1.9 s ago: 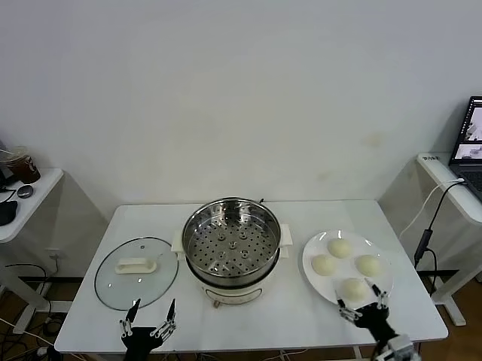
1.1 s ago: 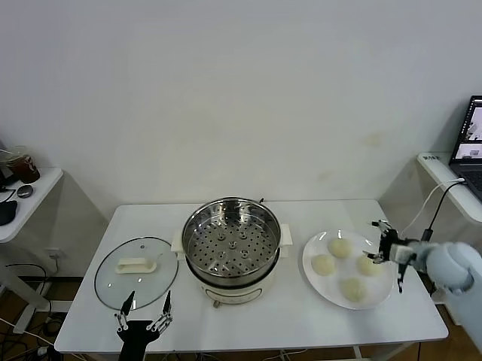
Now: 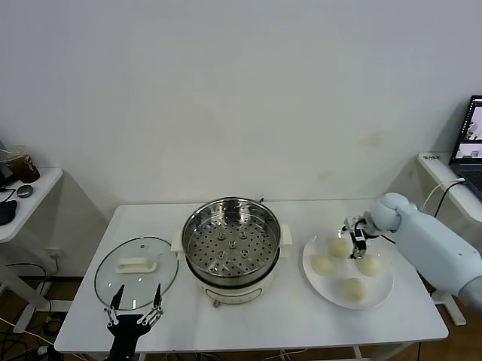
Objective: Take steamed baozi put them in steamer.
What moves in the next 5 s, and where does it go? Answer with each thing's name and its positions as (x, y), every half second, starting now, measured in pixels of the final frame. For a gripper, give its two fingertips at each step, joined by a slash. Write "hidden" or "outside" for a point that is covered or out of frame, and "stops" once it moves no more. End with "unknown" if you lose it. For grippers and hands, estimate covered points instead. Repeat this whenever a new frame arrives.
white baozi: (340, 248) (340, 248) (339, 238) (326, 209) (280, 213) (233, 218) (232, 222) stops
robot's left gripper: (122, 284)/(157, 283) (119, 284)/(154, 282) (120, 282)/(155, 280) (118, 275)/(154, 274) (108, 272)/(145, 270) (101, 271)/(139, 268) (102, 272)/(139, 269) (102, 271)/(139, 268) (101, 266)/(138, 264) (100, 267)/(137, 265) (97, 271)/(134, 268)
robot's right gripper: (340, 237)/(347, 261) (339, 244)/(342, 257) (340, 230)/(344, 241) (301, 184)/(307, 197) (235, 204)/(248, 213) (227, 219)/(241, 224) (225, 223)/(241, 227) (222, 210)/(248, 221) (285, 196)/(301, 221) (335, 231)/(346, 258) (330, 246)/(340, 271)

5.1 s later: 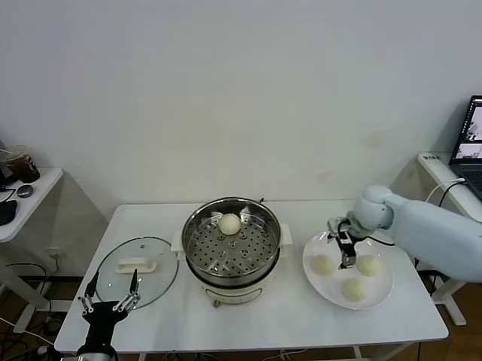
white baozi: (323, 265) (324, 263) (327, 256) (318, 244) (278, 219) (239, 223) (213, 237) (205, 243) stops
robot's left gripper: (96, 271)/(133, 268) (96, 271)/(133, 268) (97, 271)/(134, 268) (101, 266)/(138, 264) (103, 263)/(140, 262) (102, 265)/(139, 263) (101, 266)/(138, 264) (102, 266)/(139, 265) (103, 267)/(140, 266) (106, 270)/(143, 269) (105, 272)/(142, 272)
robot's right gripper: (327, 249)/(337, 274) (321, 257)/(329, 281) (322, 258)/(328, 274) (325, 220)/(330, 237) (274, 203)/(278, 222) (231, 221)/(234, 239) (210, 232)/(211, 250) (208, 226)/(210, 253) (268, 207)/(278, 234) (343, 238)/(357, 266) (359, 268)/(373, 296)

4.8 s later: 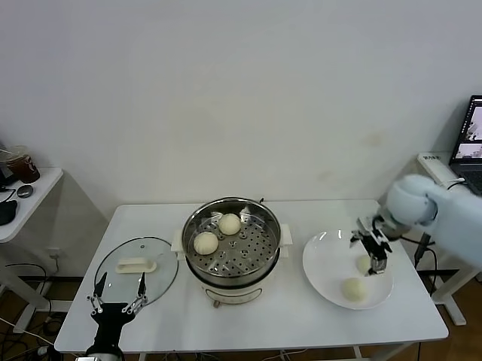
white baozi: (353, 290) (353, 290) (354, 289) (355, 281) (342, 248) (290, 217) (243, 239) (233, 259) stops
robot's left gripper: (105, 272)/(142, 271) (106, 273)/(143, 273) (104, 273)/(141, 273) (105, 271)/(142, 271) (105, 266)/(143, 266) (103, 264)/(140, 265) (94, 267)/(132, 267) (93, 269)/(132, 268) (94, 268)/(133, 267) (94, 262)/(133, 262) (101, 262)/(138, 262)
robot's right gripper: (354, 256)/(368, 284) (360, 277)/(372, 305) (353, 281)/(362, 305) (354, 281)/(361, 298) (345, 236)/(349, 249) (277, 207)/(286, 220) (229, 241)/(243, 248) (226, 261)/(241, 263) (218, 256)/(246, 261) (262, 208)/(288, 226) (340, 217)/(354, 243)

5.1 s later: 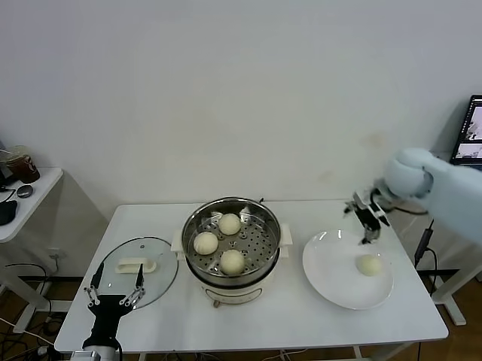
white baozi: (368, 265) (369, 264) (369, 263) (362, 259) (321, 244) (280, 229) (255, 227) (256, 239) stops
robot's left gripper: (102, 262)/(139, 263) (100, 265)/(138, 265) (100, 265)/(137, 265) (98, 265)/(136, 265) (101, 261)/(138, 262) (100, 258)/(137, 258) (94, 257)/(132, 257) (94, 257)/(132, 257) (93, 256)/(131, 256) (99, 257)/(136, 257) (106, 260)/(143, 260)
robot's right gripper: (349, 224)/(362, 250) (368, 247)/(378, 272) (364, 254)/(371, 278) (366, 259)/(369, 271) (343, 215)/(346, 227) (276, 203)/(278, 218) (254, 228)/(256, 242) (253, 234)/(256, 252) (256, 219)/(257, 247) (269, 191)/(259, 219) (308, 195)/(283, 216)

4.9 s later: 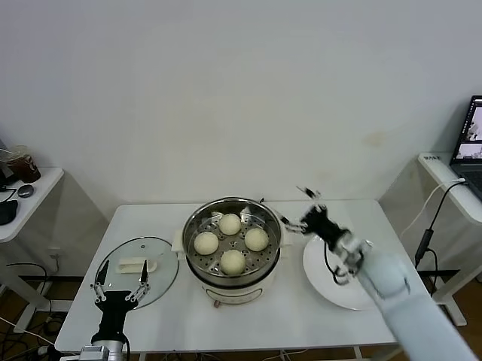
glass lid with cream handle: (136, 273) (136, 273) (136, 273) (136, 273) (136, 273) (134, 273) (120, 267) (120, 252) (164, 234) (207, 230) (223, 233)
robot's left gripper: (106, 259)/(143, 259) (97, 261)/(134, 266) (116, 260)/(130, 277) (124, 250)/(129, 267) (130, 241)/(133, 258) (134, 243)/(135, 251) (122, 241)/(122, 244) (100, 220)/(102, 222) (150, 200)/(152, 202) (210, 197)/(211, 200) (231, 200)/(231, 203)
robot's right gripper: (294, 186)/(272, 209) (378, 254)/(345, 263) (414, 273)/(377, 274) (417, 279)/(379, 278) (412, 283)/(375, 282) (407, 283)/(370, 283) (401, 284)/(364, 285) (385, 280)/(351, 284) (369, 282)/(336, 286) (366, 284)/(333, 289) (365, 286)/(333, 291)

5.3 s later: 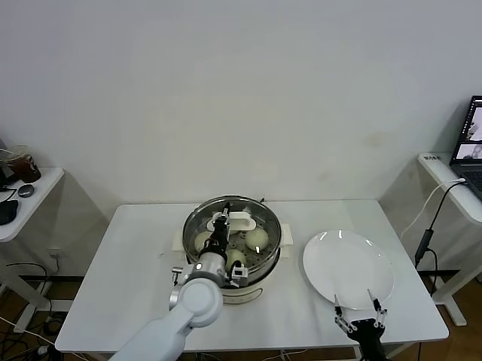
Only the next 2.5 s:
robot's left gripper: (230, 201)/(230, 204) (232, 204)/(232, 206) (232, 204)/(233, 209) (221, 207)/(233, 227) (178, 248)/(210, 267) (133, 297)/(168, 301)
robot's right gripper: (365, 287)/(333, 293) (364, 288)/(332, 294) (362, 288)/(330, 294) (361, 289)/(329, 295) (356, 289)/(324, 295) (348, 298)/(316, 306)

